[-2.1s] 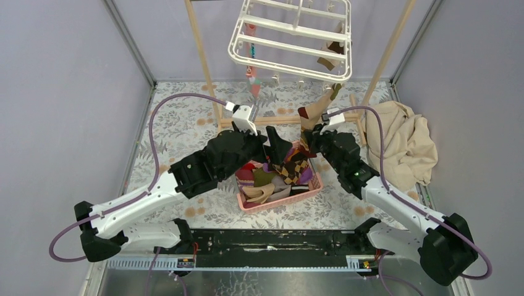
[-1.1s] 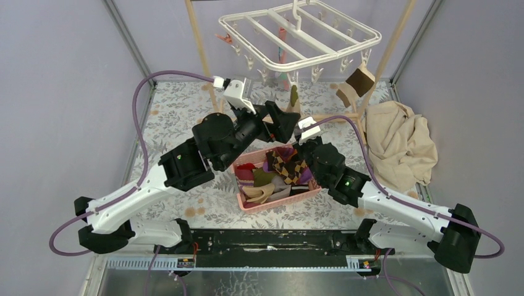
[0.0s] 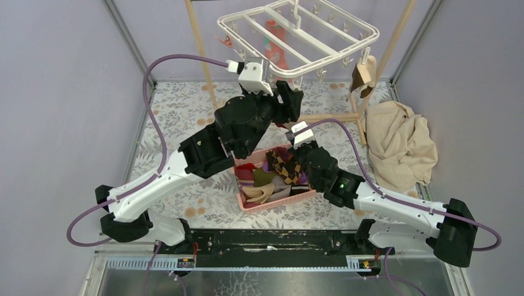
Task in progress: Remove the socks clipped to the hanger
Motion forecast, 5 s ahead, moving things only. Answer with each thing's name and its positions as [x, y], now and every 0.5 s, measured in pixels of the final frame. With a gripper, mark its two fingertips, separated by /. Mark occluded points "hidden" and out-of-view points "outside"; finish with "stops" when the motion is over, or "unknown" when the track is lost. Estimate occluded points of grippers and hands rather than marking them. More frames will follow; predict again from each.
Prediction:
tan sock with red toe and green cuff: [282, 121] [295, 115] [312, 106] [318, 103] [319, 101] [299, 100] [267, 105] [257, 106] [256, 107] [255, 108] [259, 109]
pink patterned sock: [276, 51] [271, 53] [266, 57] [261, 60] [257, 64] [261, 61] [276, 44] [309, 61] [307, 61] [305, 60] [285, 45]
brown and beige sock: [364, 76] [357, 68] [356, 64] [355, 60] [353, 55] [350, 58] [353, 89] [340, 96] [345, 96] [350, 96] [346, 92]
robot's left gripper: [280, 90]/[302, 91] [291, 87]/[315, 89] [295, 88]/[319, 90] [255, 80]/[278, 79] [232, 93]/[254, 91] [214, 103]/[235, 101] [209, 105]/[229, 102] [225, 100]/[251, 98] [232, 90]/[260, 88] [238, 76]/[262, 73] [249, 74]/[269, 72]
robot's right gripper: [298, 134]/[298, 134] [298, 134]/[299, 134] [301, 133]/[301, 132] [299, 132]/[300, 132] [305, 127]/[305, 127] [273, 123]/[274, 123] [255, 127]/[255, 126] [271, 132]/[271, 131] stops

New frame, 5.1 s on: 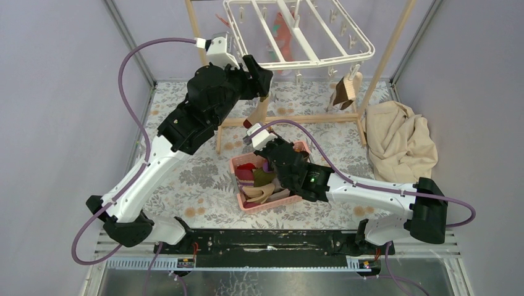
white clip hanger: [298, 34] [305, 34] [308, 35] [306, 35] [305, 35] [306, 36] [309, 37] [305, 36] stops
tan sock with red toe and green cuff: [260, 109] [261, 109] [260, 108] [260, 108] [261, 109] [261, 113] [260, 130] [256, 169] stops
pink patterned sock: [282, 43] [300, 56] [301, 50] [299, 50] [297, 51] [299, 53] [305, 55] [297, 54] [294, 52] [283, 52] [268, 56]
brown and beige sock: [346, 91] [350, 93] [353, 102] [349, 99] [346, 96] [347, 95] [352, 96] [348, 97] [359, 88] [363, 78] [363, 68]
robot's left gripper: [249, 73]/[270, 71] [259, 72]/[277, 71] [261, 73]/[281, 73] [263, 72]/[282, 73] [265, 71]/[279, 72] [268, 66]/[271, 66] [267, 65]/[270, 65] [258, 72]/[276, 73] [250, 79]/[275, 81] [245, 97]/[270, 100] [252, 133]/[276, 139]
robot's right gripper: [271, 130]/[271, 130] [271, 130]/[271, 130] [270, 130]/[271, 130] [270, 130]/[271, 130] [271, 131]/[271, 131] [273, 133]/[273, 133] [279, 142]/[279, 142] [269, 156]/[269, 156] [256, 170]/[264, 160] [265, 154]/[277, 144] [297, 138]/[310, 135]

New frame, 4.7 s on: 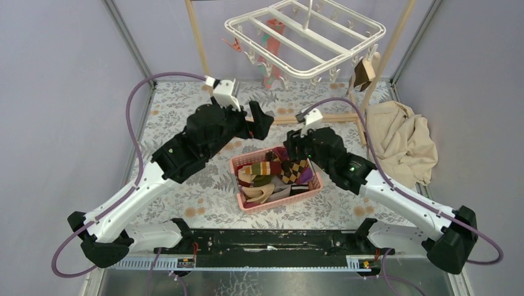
pink patterned sock: [271, 53] [265, 59] [258, 65] [265, 65] [262, 66] [267, 63] [273, 61] [281, 59] [289, 57] [291, 50] [289, 57]
brown and beige sock: [365, 73] [361, 65] [356, 57] [355, 52] [358, 47] [363, 54] [360, 73] [360, 85] [361, 95] [352, 82] [361, 78]
robot's left gripper: [248, 113]/[273, 117] [256, 153]/[279, 159] [258, 180]/[280, 186] [264, 170]/[287, 175] [255, 150]/[279, 154] [248, 140]/[274, 146] [240, 142]/[265, 147] [237, 143]/[262, 147] [237, 143]/[262, 147] [231, 139]/[257, 141] [232, 138]/[257, 140]
robot's right gripper: [284, 143]/[297, 136] [305, 135]/[318, 134] [312, 133]/[326, 131] [320, 133]/[335, 131] [356, 110]/[374, 110] [356, 62]/[376, 60] [340, 58]/[361, 57] [342, 66]/[360, 68] [344, 66]/[362, 67] [335, 85]/[344, 82] [299, 106]/[306, 102]

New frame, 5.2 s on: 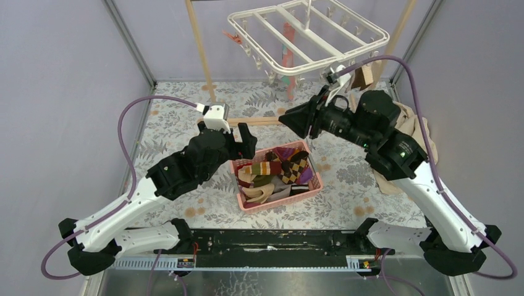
white clip hanger: [307, 38] [305, 39] [306, 38] [306, 37] [306, 37] [317, 36] [333, 35] [336, 30] [328, 20] [330, 14] [338, 18]
pink patterned sock: [288, 61] [279, 57] [270, 60] [269, 61] [269, 62] [269, 70] [269, 80] [271, 81] [273, 73] [277, 58] [284, 51]
brown and beige sock: [365, 76] [365, 74] [364, 66] [363, 67] [364, 66] [363, 59] [362, 49] [347, 43] [321, 38] [324, 36] [336, 36]
robot's left gripper: [231, 137]/[256, 139] [230, 136]/[255, 137] [229, 137]/[255, 138] [228, 137]/[253, 139] [224, 137]/[249, 138] [224, 138]/[249, 140] [225, 139]/[250, 140] [225, 139]/[250, 141] [225, 138]/[250, 140] [240, 126]/[265, 128] [249, 97]/[272, 99]
robot's right gripper: [280, 117]/[286, 111] [269, 111]/[282, 106] [262, 95]/[275, 90] [255, 81]/[269, 77] [258, 70]/[272, 69] [282, 62]/[284, 62] [323, 55]/[324, 55] [367, 46]/[367, 46] [360, 38]/[362, 39] [346, 54]/[356, 58] [344, 55]/[358, 59]

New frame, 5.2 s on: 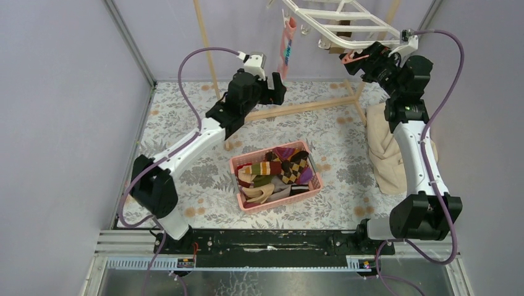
white clip hanger: [341, 20] [343, 21] [346, 21] [348, 21] [348, 24] [349, 27] [356, 24] [349, 29] stops
pink patterned sock: [287, 48] [289, 54] [290, 61] [292, 62] [291, 64] [290, 65] [292, 60] [289, 60] [285, 59] [281, 57] [282, 62]
brown and beige sock: [341, 35] [347, 33] [358, 36] [366, 37] [365, 34] [364, 31] [371, 40] [371, 34] [373, 30] stops
robot's left gripper: [261, 85]/[284, 87] [272, 71]/[294, 74] [281, 71]/[301, 73] [285, 66]/[302, 67] [286, 69]/[289, 69] [284, 63]/[287, 63] [281, 67]/[284, 67] [271, 65]/[293, 68] [297, 68]/[313, 69] [284, 65]/[284, 65] [272, 71]/[281, 71]
robot's right gripper: [342, 55]/[358, 60] [345, 58]/[361, 64] [347, 60]/[363, 66] [348, 55]/[365, 63] [341, 63]/[356, 69] [334, 69]/[346, 75] [333, 92]/[348, 97] [332, 104]/[349, 109] [329, 112]/[346, 116] [327, 119]/[344, 123] [321, 126]/[336, 130]

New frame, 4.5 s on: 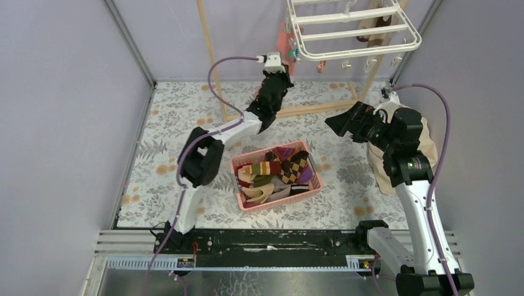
pink patterned sock: [281, 57] [282, 62] [282, 67] [284, 64] [284, 60] [284, 58] [288, 68] [296, 72] [306, 81] [308, 89] [305, 96]
brown and beige sock: [375, 26] [374, 30] [373, 33] [372, 33] [373, 33] [373, 33] [375, 31] [359, 39] [347, 37] [340, 33] [333, 31]
robot's left gripper: [283, 64]/[283, 64] [270, 72]/[283, 72] [254, 80]/[278, 80] [240, 104]/[263, 102] [241, 109]/[264, 109] [237, 116]/[260, 115] [235, 116]/[257, 115] [244, 104]/[266, 105] [256, 73]/[278, 73] [273, 62]/[294, 60] [277, 56]/[299, 51]
robot's right gripper: [327, 120]/[343, 124] [321, 126]/[336, 130] [318, 111]/[333, 116] [293, 101]/[310, 99] [281, 86]/[298, 82] [267, 72]/[283, 68] [283, 77]/[283, 77] [290, 78]/[290, 78] [301, 95]/[301, 95] [305, 104]/[305, 104] [300, 108]/[300, 108]

